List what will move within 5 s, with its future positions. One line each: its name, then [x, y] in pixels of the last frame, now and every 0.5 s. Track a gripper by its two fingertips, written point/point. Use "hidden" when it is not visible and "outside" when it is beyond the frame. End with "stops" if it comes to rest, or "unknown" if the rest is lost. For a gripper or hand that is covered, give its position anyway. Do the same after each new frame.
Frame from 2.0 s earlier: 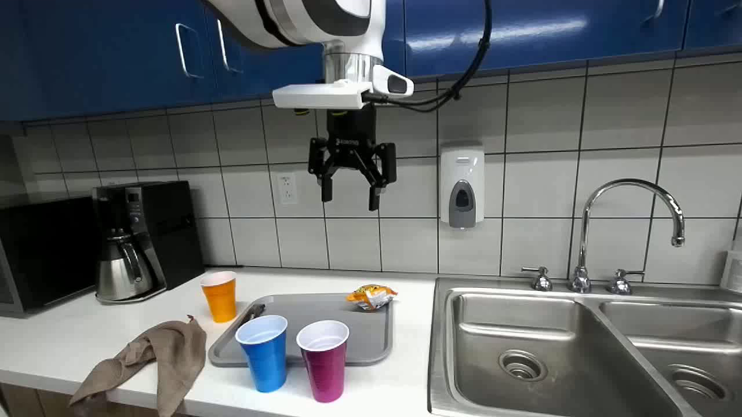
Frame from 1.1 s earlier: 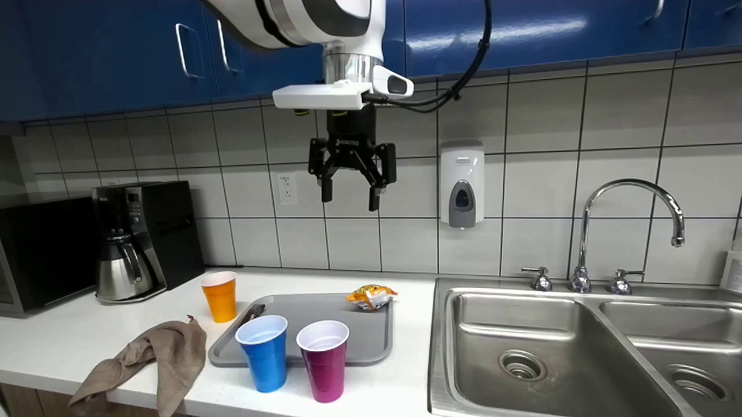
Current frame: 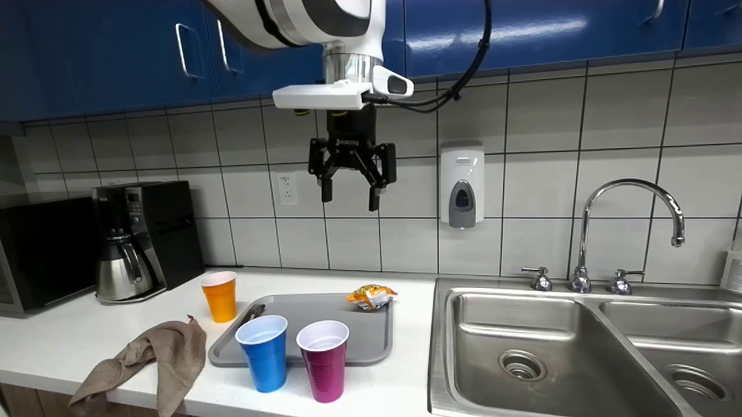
gripper: [375, 210]/[330, 203] [375, 212]/[330, 205] [379, 232]/[334, 226] [376, 256]/[331, 249] [379, 278]/[335, 271] [378, 293]/[335, 287] [378, 307]/[334, 302] [376, 319]/[331, 313] [374, 332]/[329, 326] stops

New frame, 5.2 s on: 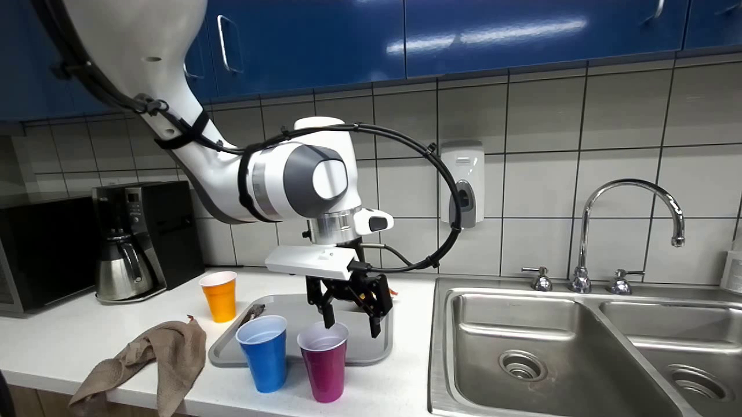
gripper: [375, 334]/[331, 328] [376, 335]/[331, 329] [375, 335]/[331, 329] [374, 340]/[330, 334] [372, 348]/[329, 342] [368, 358]/[326, 353] [368, 359]/[326, 353] [368, 358]/[326, 353] [368, 352]/[324, 348] [365, 359]/[331, 357] [350, 364]/[343, 364]

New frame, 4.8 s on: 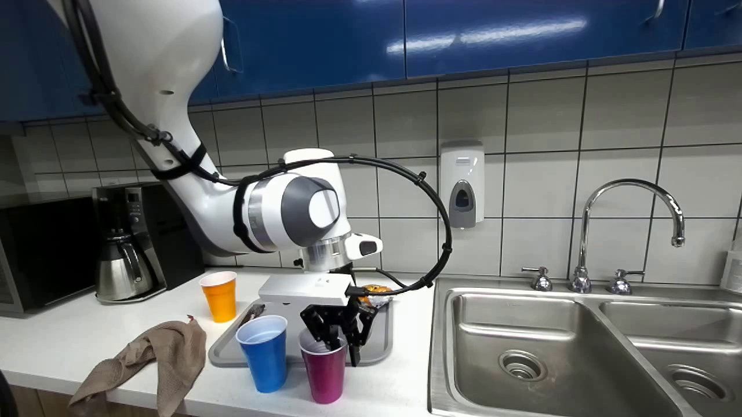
magenta plastic cup: [325, 361] [326, 365] [327, 363] [330, 353] [333, 333] [333, 317] [337, 315] [342, 317] [347, 319] stops
gripper: [357, 363]/[338, 362] [348, 363]/[345, 363] [348, 358]/[345, 358] [350, 346]/[347, 346] [353, 327]/[350, 326] [350, 310]/[347, 310] [350, 310]/[347, 309] [360, 315]/[358, 314] [368, 318]/[357, 315] [380, 314]/[350, 305] [387, 300]/[352, 291]

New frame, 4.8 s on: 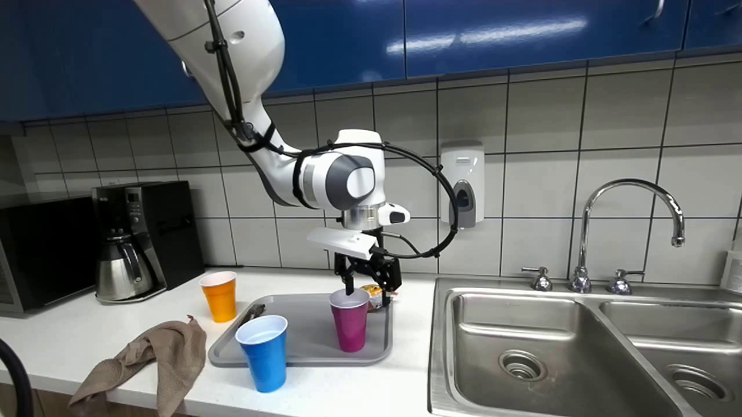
gripper: [386, 305]/[351, 296] [385, 295]/[348, 286] [375, 300]/[335, 292] [360, 307]/[318, 301] [346, 318]/[303, 313] [327, 320]/[283, 316] [306, 335]/[260, 332] [301, 339]/[255, 338] [304, 342]/[260, 340] [300, 349]/[268, 349] [284, 359]/[277, 359]

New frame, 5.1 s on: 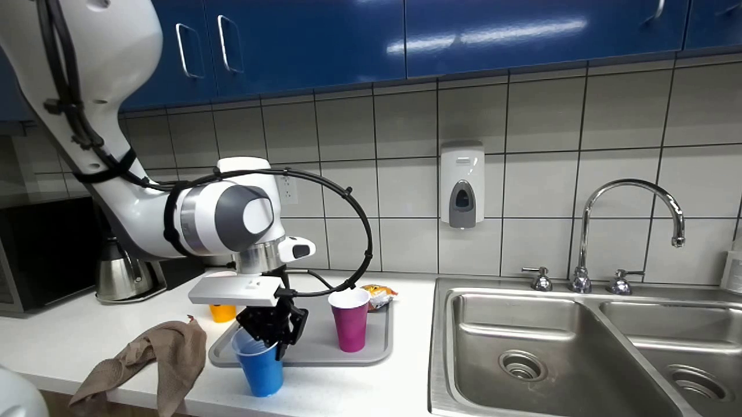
blue plastic cup: [260, 357] [258, 352] [257, 343] [254, 328] [259, 312] [267, 321] [274, 323] stops
gripper: [282, 358]/[278, 358] [278, 355]/[276, 355] [274, 342]/[272, 342] [271, 326]/[269, 326] [276, 309]/[274, 309] [281, 318]/[279, 318] [287, 321]/[286, 321] [290, 322]/[287, 321] [298, 325]/[280, 318] [305, 320]/[278, 309] [308, 306]/[280, 296]

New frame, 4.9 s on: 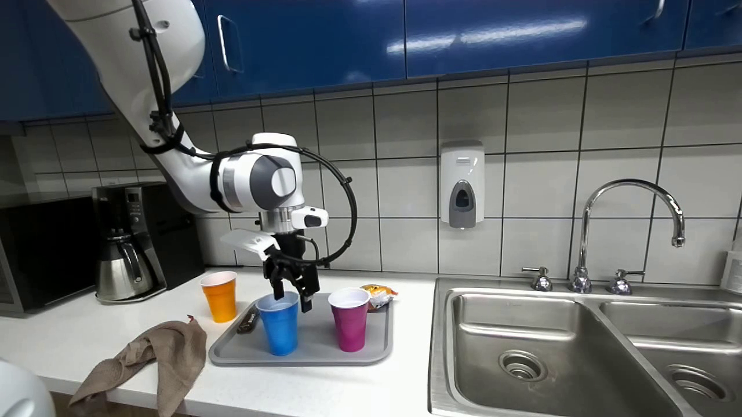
gripper: [307, 310]/[280, 299] [310, 296]/[278, 290] [310, 295]/[277, 290] [310, 295]/[277, 290] [310, 295]/[277, 290] [310, 295]/[277, 290] [310, 294]/[277, 288] [304, 285]/[271, 280] [293, 272]/[260, 269] [285, 266]/[250, 265] [269, 267]/[234, 267]

